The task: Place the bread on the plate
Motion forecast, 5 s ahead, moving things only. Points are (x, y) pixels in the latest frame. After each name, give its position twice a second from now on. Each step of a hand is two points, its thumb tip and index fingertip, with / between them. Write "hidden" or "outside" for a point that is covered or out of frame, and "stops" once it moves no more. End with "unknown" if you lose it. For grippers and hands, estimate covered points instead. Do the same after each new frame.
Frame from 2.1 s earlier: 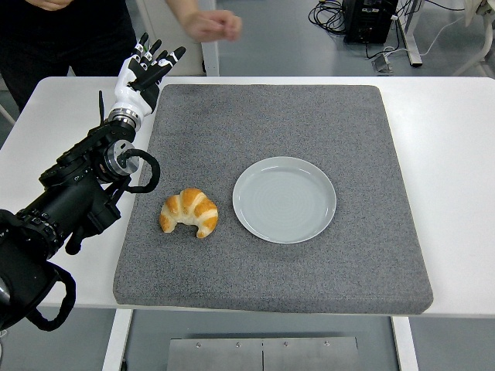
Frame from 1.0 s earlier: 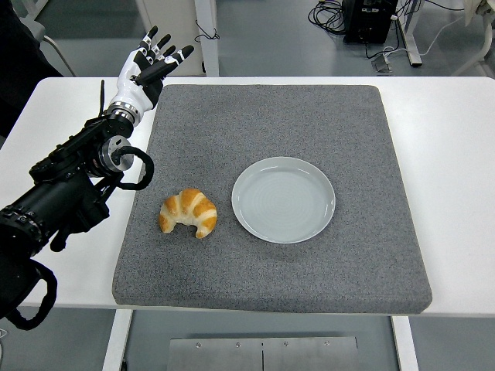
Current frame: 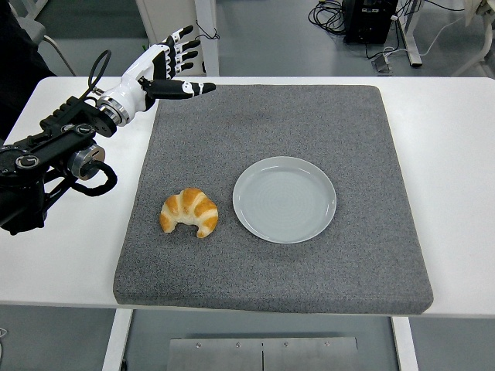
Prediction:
golden croissant: (189, 211) (189, 211) (189, 211) (189, 211) (189, 211) (189, 211) (189, 211) (189, 211) (189, 211) (189, 209) (189, 191)
black and white robot hand: (215, 87)/(192, 28) (202, 122)/(196, 53) (188, 155)/(197, 81) (189, 181)/(210, 106) (188, 194)/(218, 119) (176, 202)/(210, 132) (176, 220)/(214, 154) (182, 231)/(219, 169) (184, 229)/(217, 181) (187, 221)/(214, 191) (188, 202)/(210, 179)

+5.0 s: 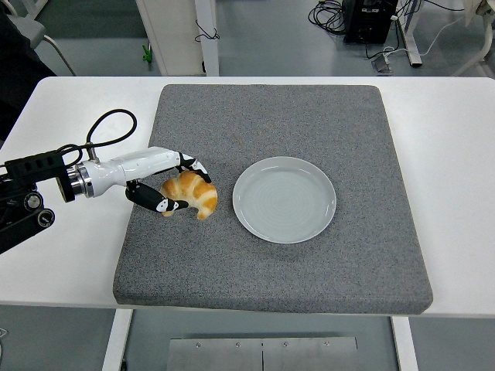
golden croissant: (189, 193) (185, 133) (192, 89) (235, 93) (282, 120) (299, 149) (297, 174) (294, 187) (290, 192) (286, 195) (286, 194)
black and white robot hand: (188, 205)/(210, 182) (185, 146)/(206, 118) (192, 103)/(213, 70) (234, 107)/(260, 72) (279, 133)/(311, 101) (296, 161)/(328, 132) (295, 184)/(326, 158) (292, 197)/(321, 173) (289, 202)/(316, 179) (285, 204)/(312, 181) (284, 207)/(314, 174)

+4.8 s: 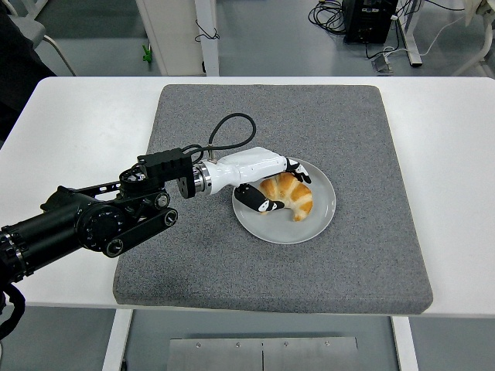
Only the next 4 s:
black and white robot hand: (284, 206)/(310, 182) (284, 209)/(321, 154) (281, 202)/(316, 135) (280, 150)/(293, 72) (272, 105)/(263, 26) (244, 73)/(214, 10) (198, 50)/(157, 8) (191, 49)/(149, 22) (164, 49)/(130, 37)

